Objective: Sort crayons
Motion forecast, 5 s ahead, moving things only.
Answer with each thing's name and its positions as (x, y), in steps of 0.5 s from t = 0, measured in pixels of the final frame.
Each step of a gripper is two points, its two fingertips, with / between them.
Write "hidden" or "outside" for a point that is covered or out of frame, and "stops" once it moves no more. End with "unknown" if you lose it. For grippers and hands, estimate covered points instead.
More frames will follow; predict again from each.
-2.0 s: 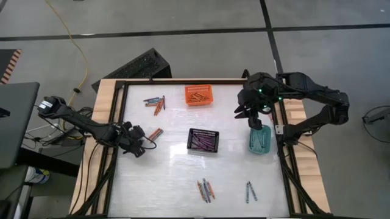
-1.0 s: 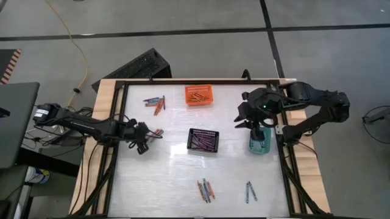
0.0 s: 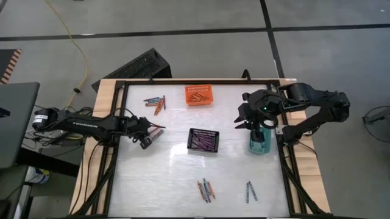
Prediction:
orange crayon: (152, 131) (158, 116) (171, 109) (184, 102) (194, 97) hidden hidden hidden hidden hidden hidden
teal crayon: (253, 191) (253, 191) (253, 191) (253, 191) (253, 191) (253, 191) (253, 191) (253, 191) (252, 190) (259, 181) (262, 174)
robot's left gripper: (148, 133)/(148, 133) (156, 119)/(156, 119) (171, 105)/(171, 105) (189, 96)/(189, 96) (191, 94)/(191, 96) (192, 95)/(194, 100) (200, 108)/(200, 113) (203, 116)/(203, 122) stops
robot's right gripper: (235, 128)/(234, 123) (235, 126)/(234, 121) (234, 130)/(234, 126) (238, 141)/(239, 137) (241, 145)/(243, 141) (246, 157)/(247, 153) (249, 193)/(252, 189) (256, 200)/(258, 197) (251, 198)/(254, 195) (254, 197)/(256, 195) (264, 178)/(267, 177)

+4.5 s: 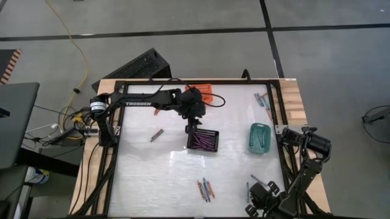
teal crayon: (259, 181) (262, 174) (266, 167) (266, 165) (266, 165) hidden hidden hidden hidden hidden (260, 140)
robot's right gripper: (254, 197)/(256, 195) (264, 178)/(267, 177) (264, 171)/(270, 167) (267, 168)/(269, 166) (265, 167)/(267, 166) (262, 168)/(262, 168) (254, 167)/(254, 167) (262, 141)/(262, 141) (263, 136)/(263, 136) stops

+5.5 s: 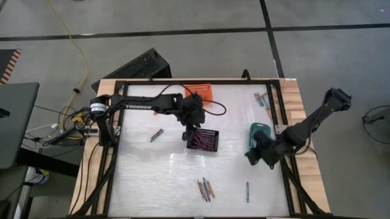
teal crayon: (248, 192) (248, 192) (248, 192) (248, 192) hidden hidden hidden (246, 183) (249, 172) (254, 153) (258, 137)
robot's left gripper: (201, 127)/(200, 133) (199, 129)/(198, 134) (199, 131)/(198, 137) (199, 133)/(198, 139) (199, 134)/(198, 140) (197, 135)/(196, 140) stops
robot's right gripper: (245, 156)/(247, 154) (242, 180)/(244, 178) (240, 196)/(242, 194) (249, 194)/(253, 192) (248, 193)/(252, 191) (244, 194)/(247, 193) (245, 193)/(245, 192) (246, 180)/(246, 180) (248, 149)/(248, 149) (257, 134)/(257, 134) (260, 132)/(260, 132)

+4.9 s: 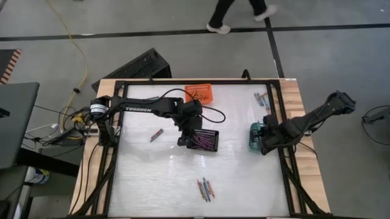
robot's left gripper: (195, 135)/(195, 140) (195, 135)/(195, 140) (195, 135)/(194, 140) (195, 135)/(194, 141) (186, 109)/(187, 115) (158, 114)/(159, 119) (149, 134)/(151, 139) (153, 129)/(156, 133) stops
robot's right gripper: (260, 131)/(260, 131) (260, 135)/(260, 135) (260, 136)/(261, 135) (258, 135)/(262, 135) (247, 128)/(250, 126) (230, 131)/(232, 127) (230, 130)/(231, 126) (229, 126)/(231, 122) stops

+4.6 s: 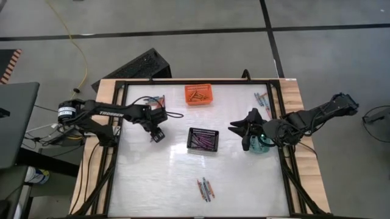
orange crayon: (157, 134) (161, 131) (165, 128) (169, 125) (172, 124) (174, 124) (174, 124) (173, 125) (175, 122) (187, 107) (194, 96)
robot's left gripper: (154, 129)/(157, 133) (153, 128)/(156, 132) (155, 131)/(155, 131) (172, 111)/(172, 111) (188, 93)/(188, 93) (179, 116)/(179, 119) (175, 122)/(175, 126) (172, 124)/(173, 125) (175, 123)/(175, 123) (188, 103)/(188, 103) (193, 83)/(193, 83)
robot's right gripper: (229, 127)/(230, 123) (229, 127)/(230, 123) (229, 127)/(230, 123) (229, 127)/(230, 123) (229, 137)/(230, 133) (226, 142)/(227, 138) stops

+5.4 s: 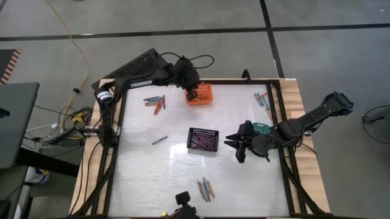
robot's left gripper: (197, 86)/(197, 86) (198, 93)/(198, 93) (197, 94)/(198, 97) (200, 92)/(201, 96) (195, 80)/(197, 84) (185, 83)/(186, 89) (172, 109)/(173, 115) (167, 122)/(167, 127) (155, 134)/(157, 138) (156, 138)/(157, 143) (159, 139)/(160, 144)
robot's right gripper: (224, 142)/(226, 138) (225, 144)/(226, 140) (225, 143)/(226, 139) (225, 143)/(226, 139) (225, 142)/(226, 138) (223, 139)/(225, 135) (222, 134)/(224, 129) stops

